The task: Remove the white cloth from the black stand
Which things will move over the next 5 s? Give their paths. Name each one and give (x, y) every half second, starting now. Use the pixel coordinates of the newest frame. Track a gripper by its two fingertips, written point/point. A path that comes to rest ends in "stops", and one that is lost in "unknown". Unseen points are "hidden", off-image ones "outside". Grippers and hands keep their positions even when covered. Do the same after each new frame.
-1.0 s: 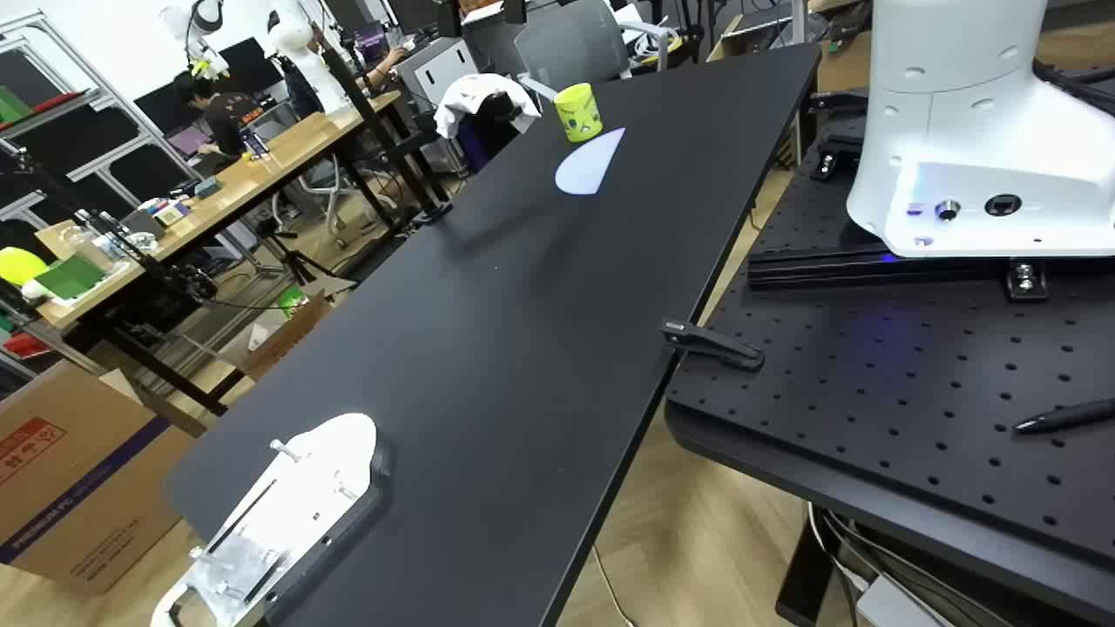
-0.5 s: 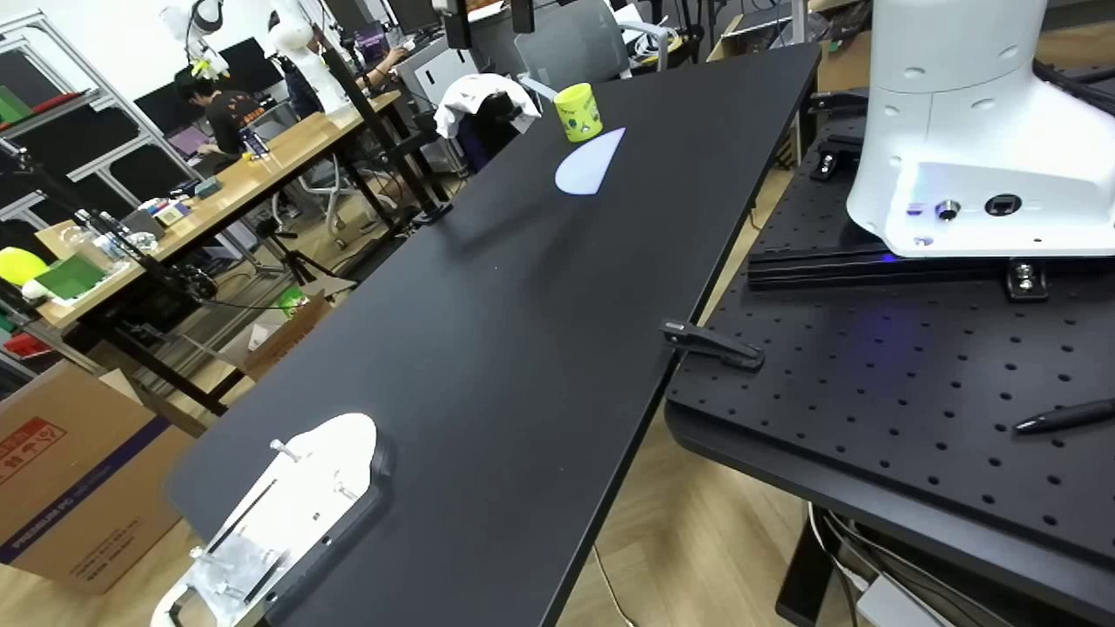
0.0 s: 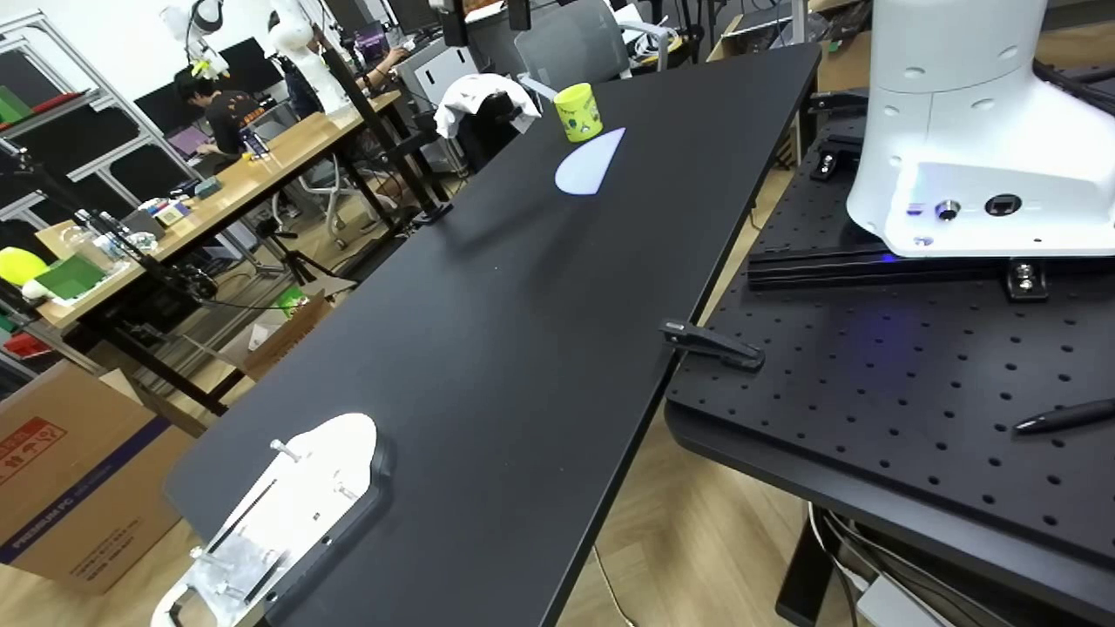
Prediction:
white cloth: (483, 99) (483, 99) (483, 99) (483, 99) (483, 99) (483, 101) (479, 103) (470, 110) (465, 153) (476, 222) (494, 247)
black robot gripper: (455, 45)/(519, 30) (464, 39)/(516, 16) (470, 44)/(514, 16) (480, 44)/(517, 13) (465, 61)/(500, 28) (456, 88)/(483, 64) (457, 97)/(471, 86) (451, 101)/(458, 97) (442, 131)/(449, 128) (445, 175)/(452, 172) (460, 209)/(470, 200)

